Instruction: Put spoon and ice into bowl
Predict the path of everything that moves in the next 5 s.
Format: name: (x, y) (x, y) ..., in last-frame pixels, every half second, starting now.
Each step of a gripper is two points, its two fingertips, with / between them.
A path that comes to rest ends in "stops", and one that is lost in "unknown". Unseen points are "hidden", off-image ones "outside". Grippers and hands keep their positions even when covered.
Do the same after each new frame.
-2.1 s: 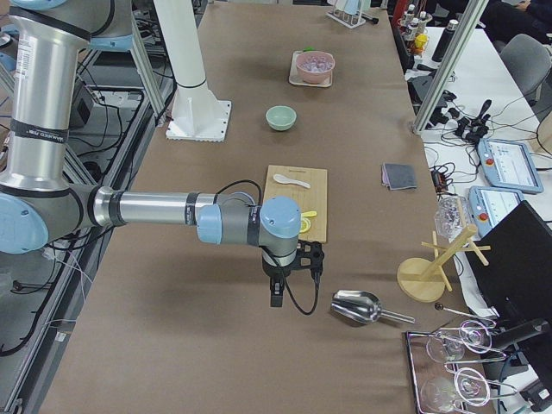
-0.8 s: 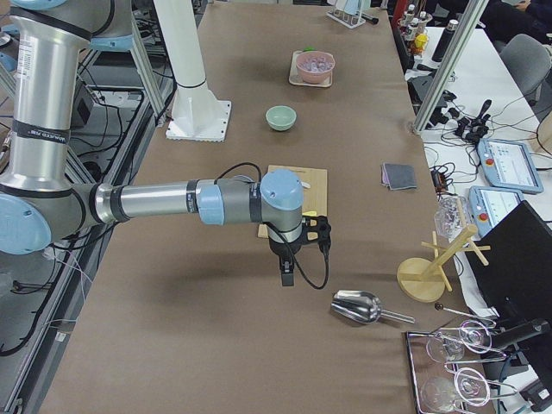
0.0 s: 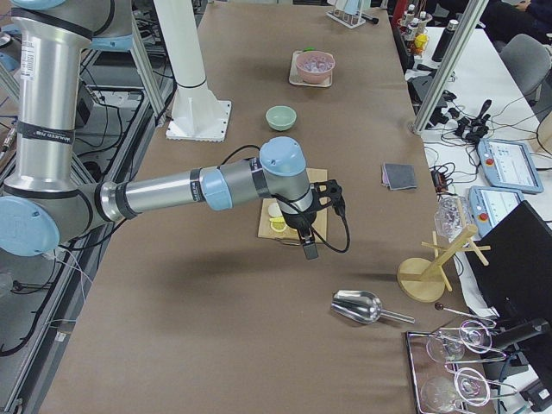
robot's left gripper: outside outside (328, 19)/(319, 24) (321, 42)/(310, 47) (322, 53)/(311, 58) (319, 60)/(309, 64) (317, 63)/(311, 66) (316, 63)/(312, 65) (317, 61)/(314, 62) (306, 80)/(303, 80) (286, 107)/(283, 107)
robot's right gripper: (304, 228)/(312, 256) (318, 211)/(324, 238) (321, 180)/(324, 205) (319, 177)/(321, 199) stops

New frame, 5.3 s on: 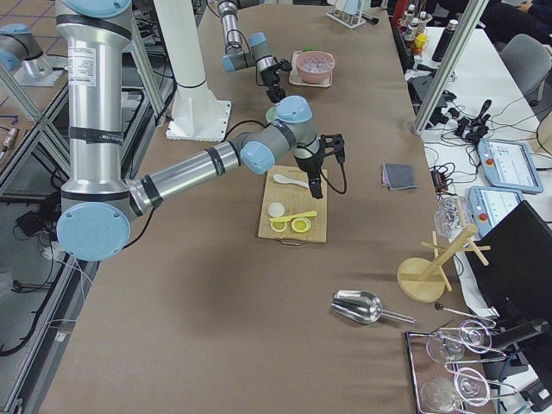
robot's left gripper: (285, 110)/(282, 111) (287, 104)/(279, 104) (305, 79)/(297, 80) (331, 25)/(324, 30) outside outside stops
robot's right gripper: (318, 175)/(320, 197) (318, 173)/(321, 195) (318, 169)/(319, 190) (313, 165)/(312, 185) (302, 166)/(299, 183) (301, 176)/(298, 190) (301, 178)/(299, 187) (299, 178)/(297, 185) (297, 181)/(296, 187) (297, 182)/(296, 187) (297, 168)/(296, 171)

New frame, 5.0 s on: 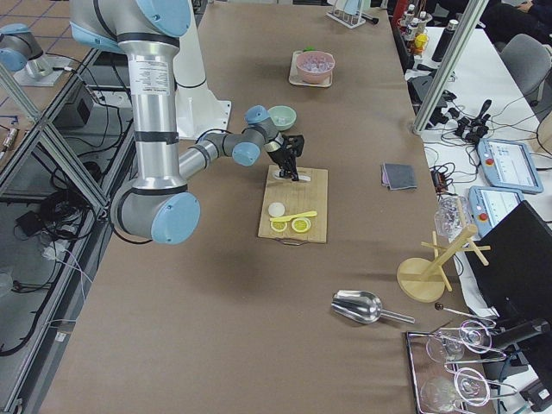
white spoon: (291, 176) (291, 151) (291, 126) (291, 115) (289, 117) stops
robot's left gripper: outside outside outside outside outside outside outside/(314, 2) outside/(306, 2) outside/(303, 0) stops
robot's right gripper: (297, 169)/(296, 172) (298, 139)/(297, 142) (297, 120)/(295, 122) (297, 117)/(294, 119) (300, 113)/(290, 120) (309, 105)/(298, 116) (320, 115)/(315, 127) (325, 141)/(326, 156) (323, 183)/(328, 203) (301, 232)/(307, 258) (278, 254)/(280, 283)

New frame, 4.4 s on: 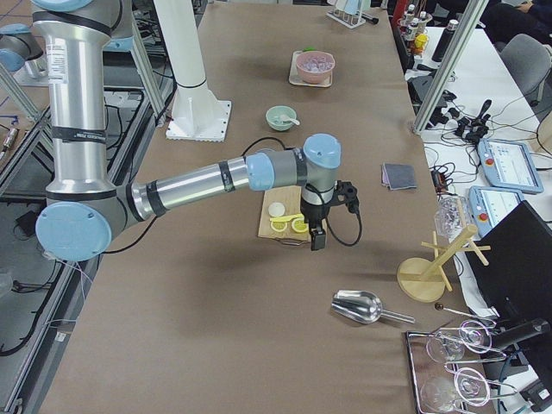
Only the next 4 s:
robot's right gripper: (305, 227)/(312, 253) (279, 253)/(282, 282) (276, 254)/(278, 283) stops

